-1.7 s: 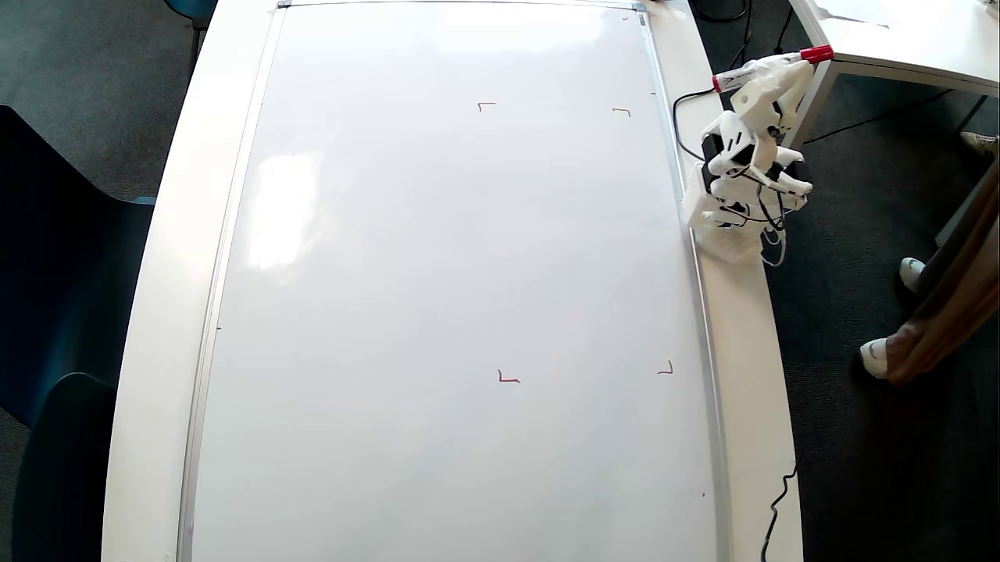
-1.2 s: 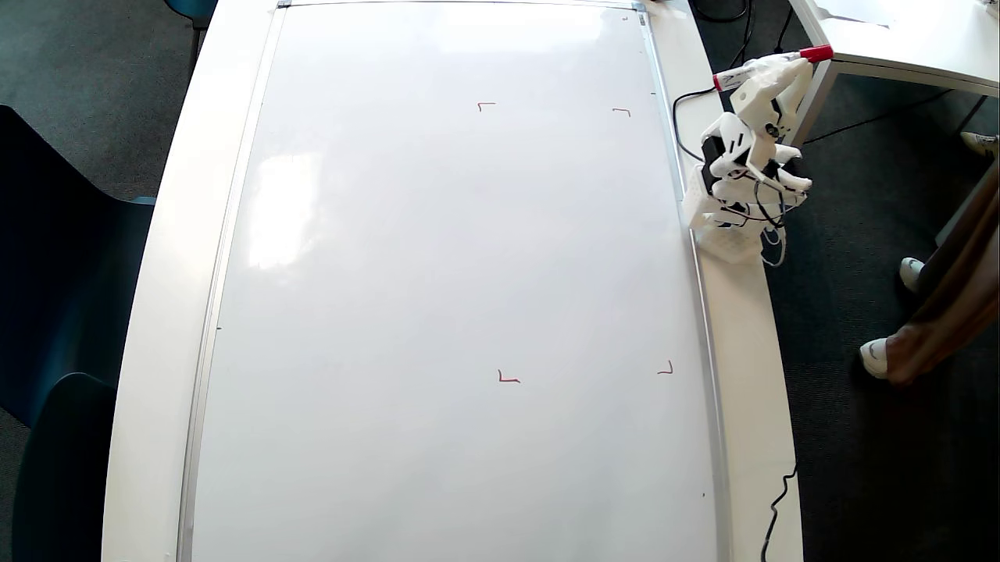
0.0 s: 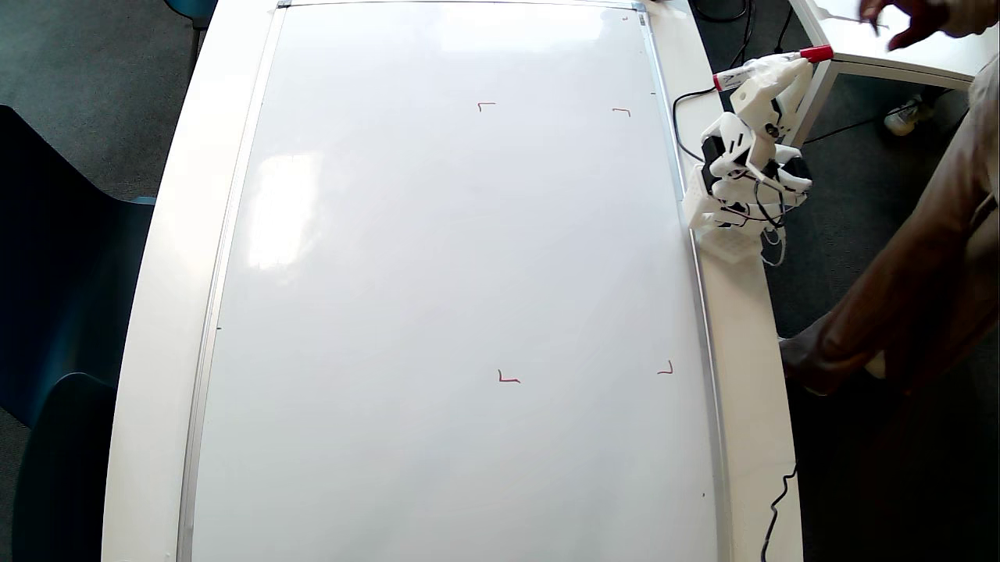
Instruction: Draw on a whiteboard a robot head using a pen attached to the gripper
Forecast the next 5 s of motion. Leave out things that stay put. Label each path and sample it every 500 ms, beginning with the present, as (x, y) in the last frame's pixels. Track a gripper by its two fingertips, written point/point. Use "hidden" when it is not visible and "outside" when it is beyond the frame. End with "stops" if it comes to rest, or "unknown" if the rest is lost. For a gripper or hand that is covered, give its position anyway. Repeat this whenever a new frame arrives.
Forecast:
red and white marker pen: (767, 69) (767, 69) (767, 69) (777, 39) hidden hidden hidden (550, 115) (581, 169) (561, 192) (561, 210)
gripper: (813, 69)/(813, 69) (813, 69)/(813, 69) (813, 69)/(813, 69) (824, 47)/(824, 47) outside outside outside (505, 144)/(505, 144) (554, 203)/(554, 203) (520, 227)/(520, 227) (522, 249)/(522, 249)

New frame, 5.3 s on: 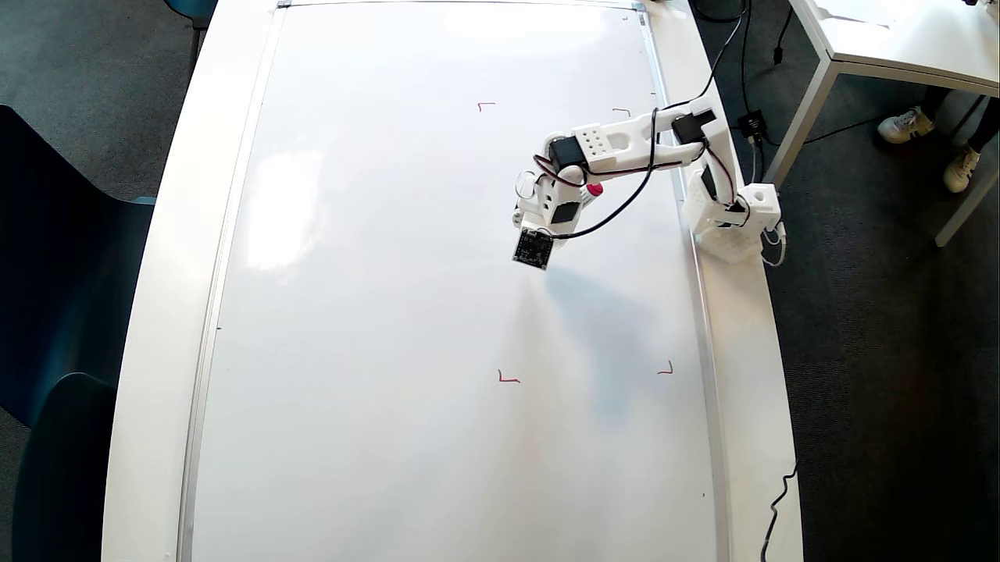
red and white marker pen: (561, 220) (560, 224) (554, 225) (547, 220) (548, 220) (556, 218) (575, 213) (600, 208) (610, 199) (613, 174) (615, 148)
gripper: (524, 255)/(524, 255) (526, 258)/(526, 258) (518, 260)/(518, 260) (508, 257)/(508, 257) (512, 259)/(512, 259) (522, 260)/(522, 260) (549, 254)/(549, 254) (572, 250)/(572, 250) (587, 243)/(587, 243) (584, 210)/(584, 210) (585, 178)/(585, 178)

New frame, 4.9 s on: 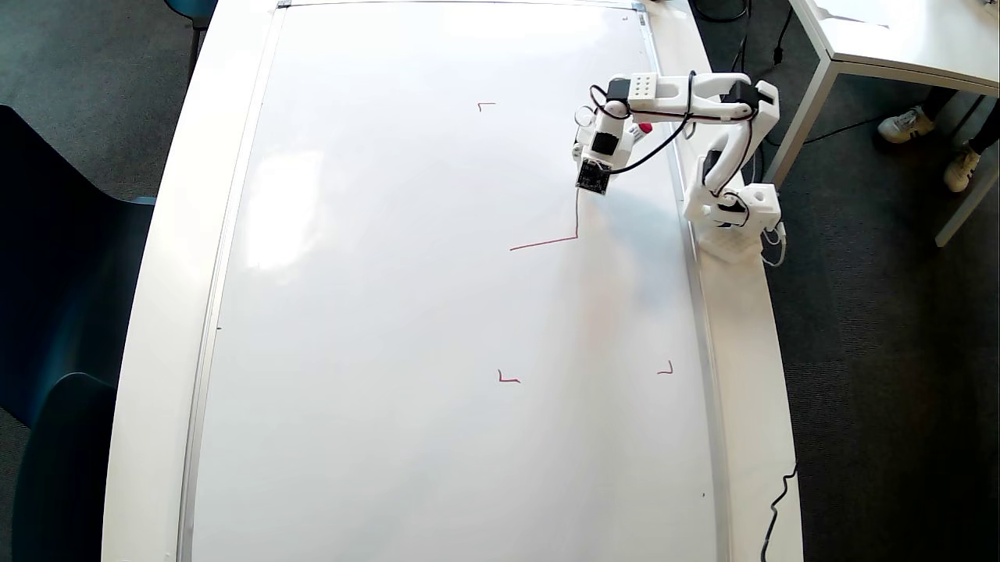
red and white marker pen: (614, 155) (614, 131) (603, 118) (584, 114) (559, 119) (540, 131) (526, 148) (523, 170) (526, 193) (531, 211) (540, 223)
gripper: (586, 187)/(586, 187) (584, 159)/(584, 159) (572, 142)/(572, 142) (549, 142)/(549, 142) (522, 145)/(522, 145) (500, 157)/(500, 157) (492, 181)/(492, 181) (492, 209)/(492, 209) (498, 236)/(498, 236) (507, 255)/(507, 255) (512, 267)/(512, 267)

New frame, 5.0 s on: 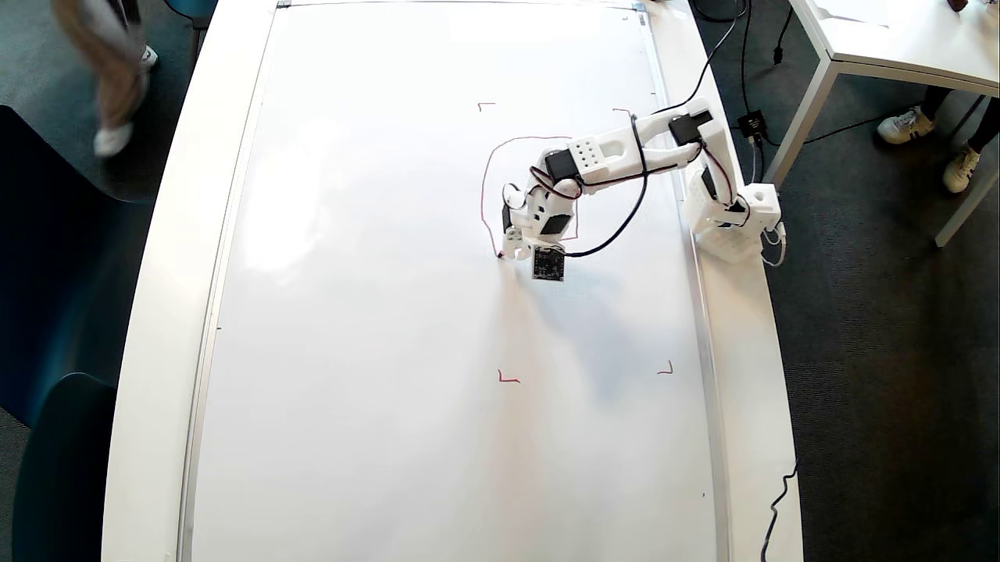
red and white marker pen: (541, 223) (548, 217) (554, 211) (552, 195) (555, 190) (556, 186) (555, 194) (552, 200) (552, 200) (550, 196) (547, 186)
gripper: (513, 267)/(513, 267) (520, 258)/(520, 258) (524, 252)/(524, 252) (518, 239)/(518, 239) (517, 225)/(517, 225) (517, 220)/(517, 220) (516, 231)/(516, 231) (515, 238)/(515, 238) (516, 239)/(516, 239) (514, 233)/(514, 233) (511, 221)/(511, 221)

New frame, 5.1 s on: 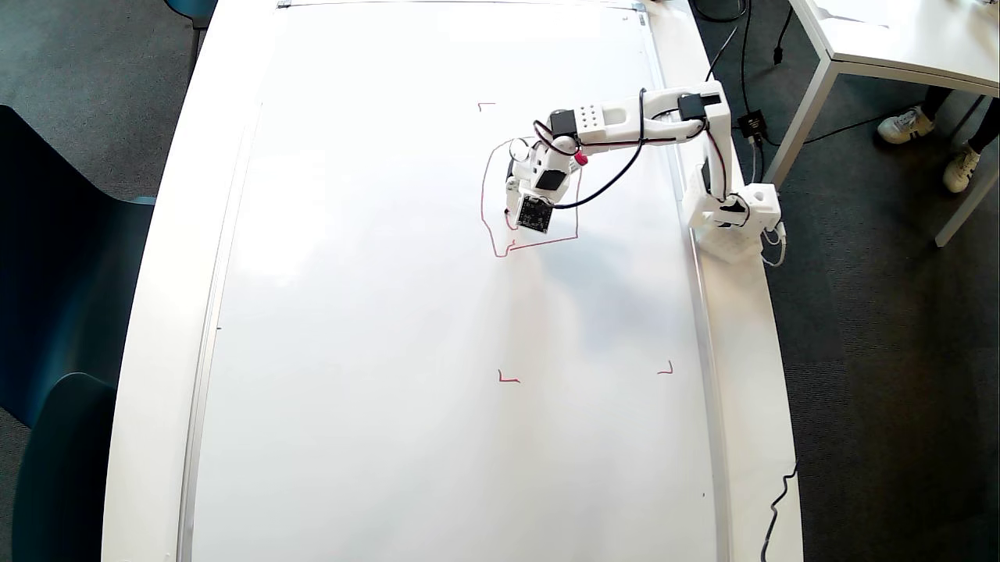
red and white marker pen: (547, 184) (553, 181) (567, 180) (569, 191) (567, 194) (561, 198) (560, 198) (558, 180) (555, 158) (553, 136) (548, 150)
gripper: (511, 219)/(511, 219) (521, 218)/(521, 218) (535, 217)/(535, 217) (538, 233)/(538, 233) (538, 234)/(538, 234) (529, 240)/(529, 240) (526, 239)/(526, 239) (518, 236)/(518, 236) (508, 204)/(508, 204) (509, 162)/(509, 162) (511, 179)/(511, 179)

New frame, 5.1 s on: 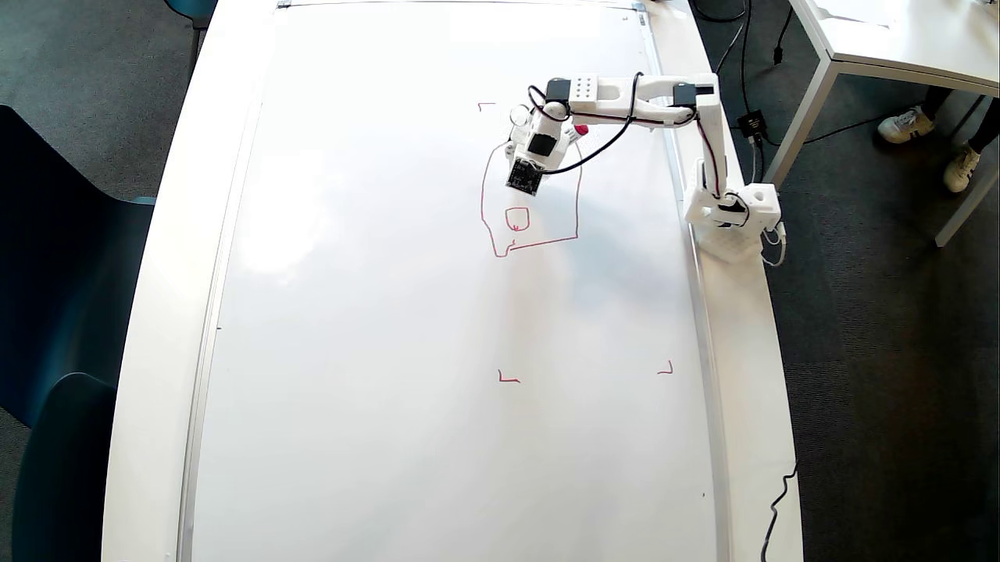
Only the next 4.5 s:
gripper: (511, 183)/(511, 183) (507, 190)/(507, 190) (508, 179)/(508, 179) (512, 168)/(512, 168) (527, 172)/(527, 172) (531, 183)/(531, 183) (529, 188)/(529, 188) (517, 186)/(517, 186) (513, 188)/(513, 188) (509, 185)/(509, 185)

